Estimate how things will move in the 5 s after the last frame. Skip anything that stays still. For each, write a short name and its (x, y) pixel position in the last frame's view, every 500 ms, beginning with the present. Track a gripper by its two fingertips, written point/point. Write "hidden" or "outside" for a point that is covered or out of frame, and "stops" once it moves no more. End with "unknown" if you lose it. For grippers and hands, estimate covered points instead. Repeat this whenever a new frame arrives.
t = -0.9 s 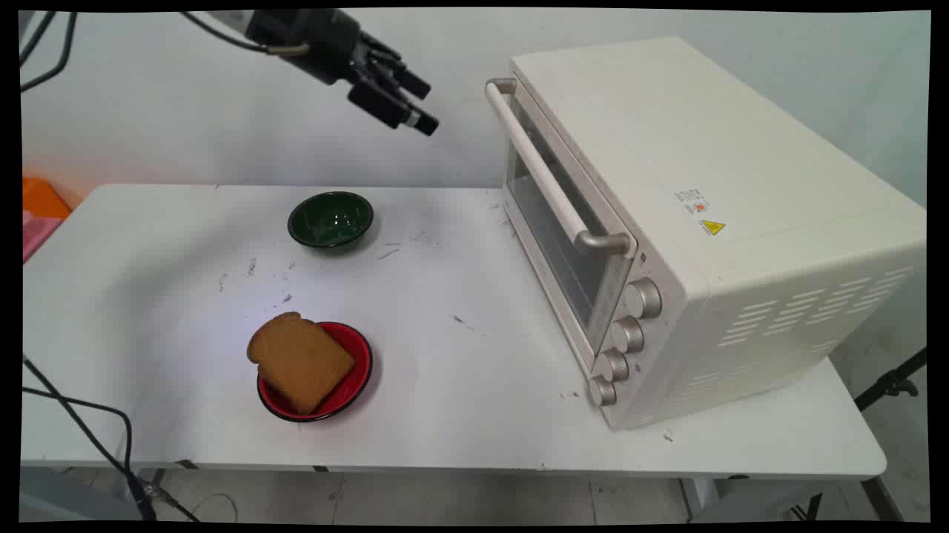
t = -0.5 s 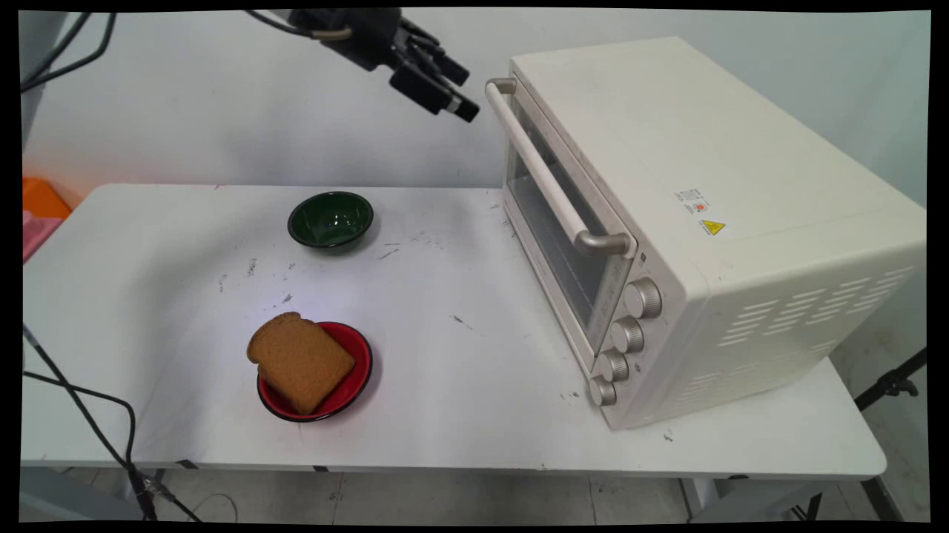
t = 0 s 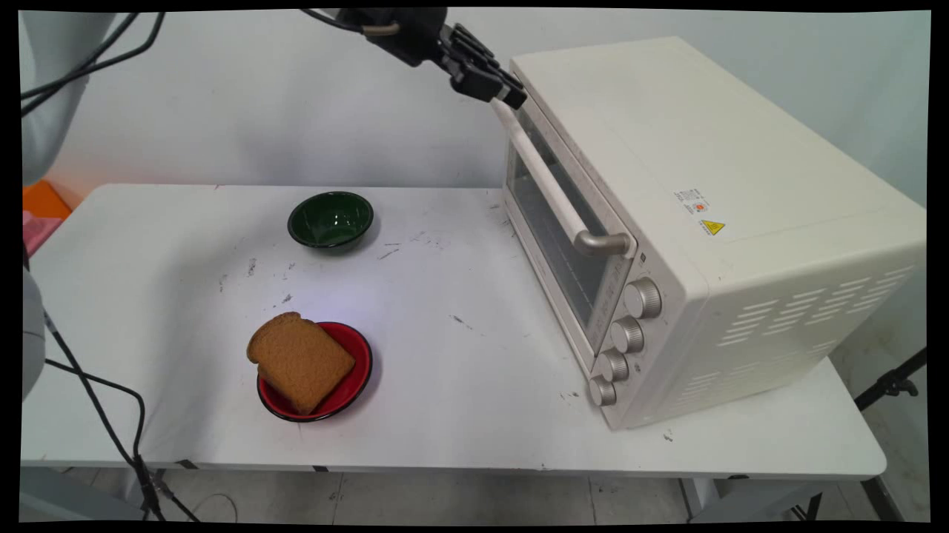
toaster oven door with handle: (558, 216) (558, 216) (558, 216) (557, 216) (548, 218) (533, 224) (515, 233) (499, 242) (486, 251) (478, 260) (474, 265)
black robot gripper: (519, 102)/(515, 86) (537, 114)/(521, 93) (546, 134)/(527, 110) (551, 152)/(532, 126) (539, 162)/(522, 137) (513, 179)/(498, 154) (484, 199)/(470, 175) (458, 218)/(447, 196) (436, 233)/(429, 213) (421, 246)/(415, 226) (415, 255)/(409, 234)

